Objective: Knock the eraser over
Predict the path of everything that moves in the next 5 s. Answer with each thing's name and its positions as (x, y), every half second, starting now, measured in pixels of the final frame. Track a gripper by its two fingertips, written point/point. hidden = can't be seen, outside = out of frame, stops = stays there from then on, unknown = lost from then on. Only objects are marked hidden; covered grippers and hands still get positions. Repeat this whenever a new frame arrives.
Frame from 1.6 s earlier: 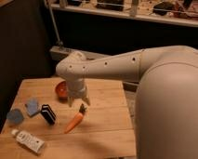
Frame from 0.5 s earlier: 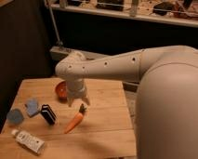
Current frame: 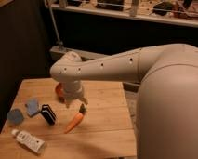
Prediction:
robot's right gripper: (67, 105)/(86, 101) (66, 107)/(85, 102) (62, 110)/(82, 103) (55, 115)/(74, 105) (48, 121)/(66, 107) (41, 127)/(58, 110) (36, 131)/(51, 113) (35, 135)/(46, 115) (36, 134)/(42, 120) (37, 127)/(38, 125) (37, 125)/(38, 124)

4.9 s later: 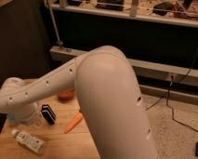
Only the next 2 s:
black eraser with white stripes: (48, 114) (48, 114) (48, 114) (50, 113) (51, 111)
robot's right gripper: (37, 125)/(38, 124) (37, 126)/(37, 124) (37, 125)/(38, 124) (39, 119)/(40, 118) (44, 111)/(44, 109)

